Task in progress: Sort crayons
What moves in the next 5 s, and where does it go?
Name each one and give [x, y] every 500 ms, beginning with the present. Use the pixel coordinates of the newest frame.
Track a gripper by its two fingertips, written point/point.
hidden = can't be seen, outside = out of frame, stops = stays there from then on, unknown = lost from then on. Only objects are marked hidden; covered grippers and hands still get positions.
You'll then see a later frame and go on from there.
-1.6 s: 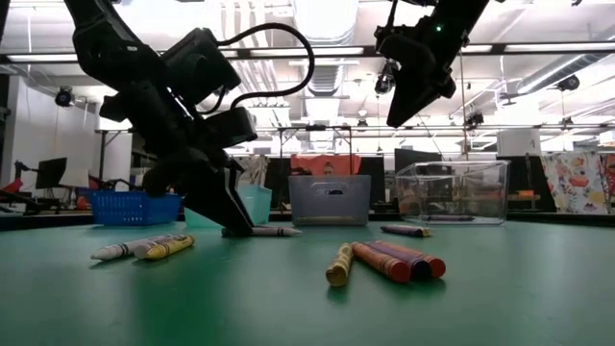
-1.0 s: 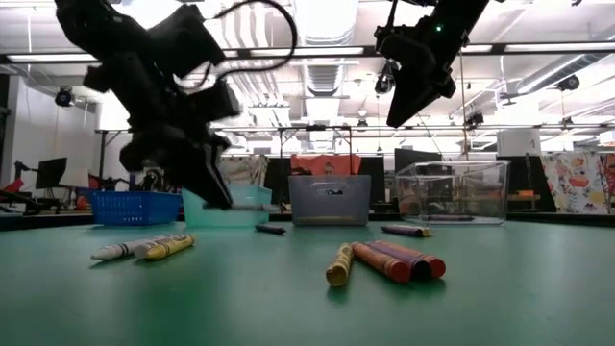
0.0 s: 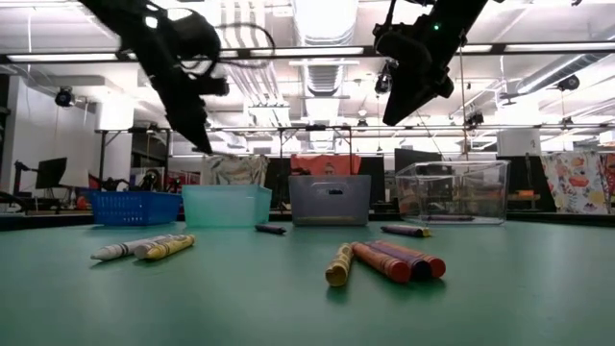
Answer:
white crayon: [217, 154] [218, 171] [219, 185] hidden hidden hidden hidden hidden hidden hidden hidden
robot's left gripper: [207, 152]/[207, 152] [211, 180]/[211, 180] [216, 183]/[216, 184] [217, 182]/[218, 184] [222, 171]/[224, 173] [234, 136]/[236, 136] [230, 93]/[231, 92] [228, 83]/[229, 81] [233, 81]/[233, 79] [258, 109]/[256, 106] [264, 159]/[260, 160]
robot's right gripper: [387, 124]/[390, 125] [387, 124]/[390, 125] [387, 124]/[390, 125] [387, 124]/[390, 125] [387, 124]/[390, 125] [382, 122]/[386, 123] [353, 116]/[356, 120] [355, 146]/[360, 151] [438, 172]/[443, 174] [474, 130]/[475, 133] [436, 76]/[437, 79]

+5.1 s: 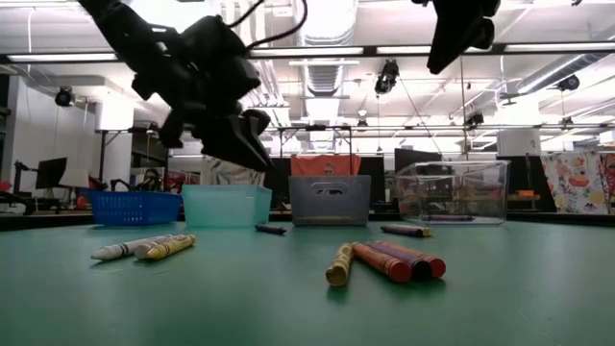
purple crayon: [270, 230] [270, 230] [272, 225] [276, 217] [285, 176] [291, 50] [284, 28] [293, 32] [302, 37] [305, 36] [320, 45]
robot's left gripper: [269, 166]/[265, 167] [271, 207]/[261, 212] [267, 224]/[257, 228] [260, 228]/[259, 228] [283, 173]/[283, 173] [287, 56]/[287, 56] [282, 34]/[282, 34] [284, 37]/[284, 37] [298, 41]/[298, 41] [301, 39]/[301, 39] [295, 37]/[295, 28]
robot's right gripper: [432, 70]/[434, 74] [429, 73]/[430, 76] [429, 73]/[430, 76] [427, 74]/[429, 76] [402, 90]/[404, 92] [345, 84]/[347, 86] [309, 29]/[311, 33] [296, 7]/[302, 16] [294, 9]/[301, 19] [298, 17]/[299, 19] [309, 21]/[309, 22]

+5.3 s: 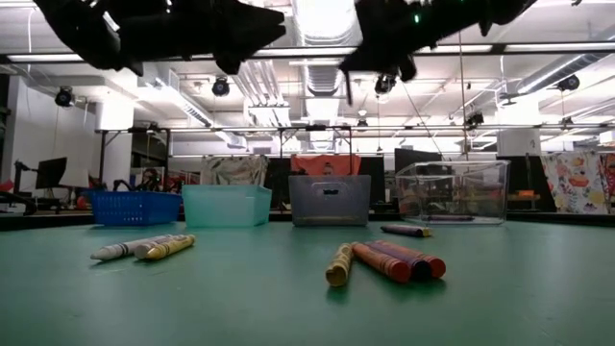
purple crayon: [347, 81] [418, 145] [432, 186] [443, 212] [445, 217] stops
robot's left gripper: [282, 29]/[282, 18] [268, 12]/[266, 0] [268, 28]/[268, 18] [268, 29]/[269, 20] [268, 46]/[269, 38] [268, 52]/[268, 44] [268, 53]/[268, 44] [268, 50]/[269, 42] [268, 47]/[269, 38] [269, 44]/[269, 35] [269, 41]/[270, 32]
robot's right gripper: [339, 69]/[340, 69] [408, 139]/[409, 139] [432, 185]/[433, 185] [423, 191]/[431, 190] [406, 144]/[415, 145] [372, 89]/[379, 95] [440, 85]/[440, 94] outside outside outside outside

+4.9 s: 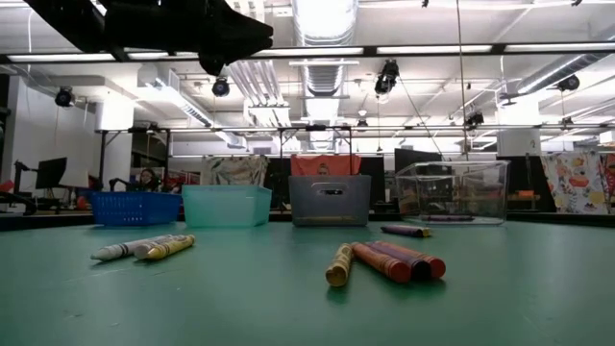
white crayon: hidden [590, 121] [393, 19] [300, 10] [291, 23] [283, 36] [274, 49] [247, 131] hidden hidden hidden
robot's left gripper: [269, 41]/[270, 32] [270, 41]/[271, 31] [272, 30]/[271, 18] [280, 21]/[276, 7] [280, 16]/[276, 2] [279, 10]/[278, 9] [275, 38]/[275, 38] [247, 124]/[247, 124] [234, 176]/[234, 176] [233, 198]/[233, 198] [227, 197]/[230, 198]
robot's right gripper: outside outside [404, 38]/[404, 38] [301, 19]/[301, 19] [279, 42]/[279, 42] [278, 38]/[279, 39] [285, 42]/[292, 47] [292, 40]/[300, 44] [296, 49]/[305, 53] stops

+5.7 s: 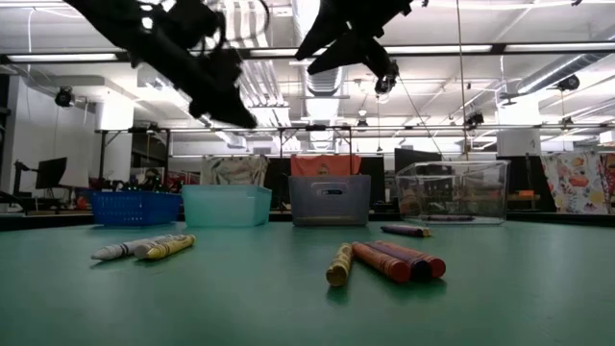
robot's left gripper: [251, 128]/[253, 126] [239, 74]/[240, 72] [234, 73]/[235, 70] [234, 73]/[235, 70] [235, 68]/[236, 65] [235, 68]/[236, 65] [236, 66]/[237, 63] [237, 66]/[238, 62] [237, 65]/[238, 62] [237, 64]/[238, 60] [239, 52]/[240, 49]
robot's right gripper: [299, 60]/[308, 71] [328, 124]/[335, 133] [437, 168]/[441, 171] outside/[606, 167] outside outside outside outside outside outside [502, 140]/[502, 140]

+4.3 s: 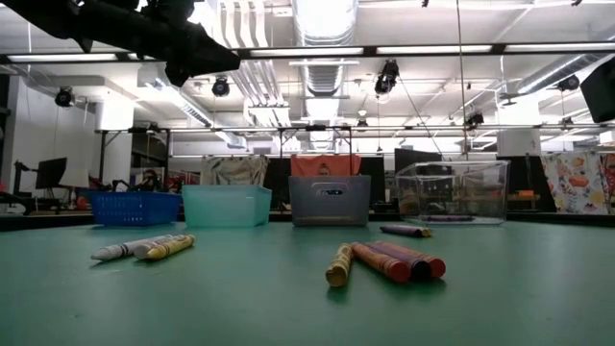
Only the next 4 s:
yellow crayon: hidden [500, 137] [407, 119] [317, 119] [323, 152] [327, 174] [328, 206] [329, 219] [329, 219]
robot's left gripper: [237, 65]/[238, 62] [238, 56]/[239, 53] [237, 48]/[238, 45] [225, 29]/[226, 25] [224, 33]/[225, 29] [224, 34]/[225, 31] [224, 44]/[225, 40] [218, 72]/[219, 67] [205, 87]/[206, 82]
robot's right gripper: outside outside [370, 120]/[370, 120] [313, 123]/[313, 123] [325, 156]/[325, 156] [324, 159]/[326, 159] [322, 157]/[327, 158] [319, 134]/[324, 136] [317, 116]/[321, 118]

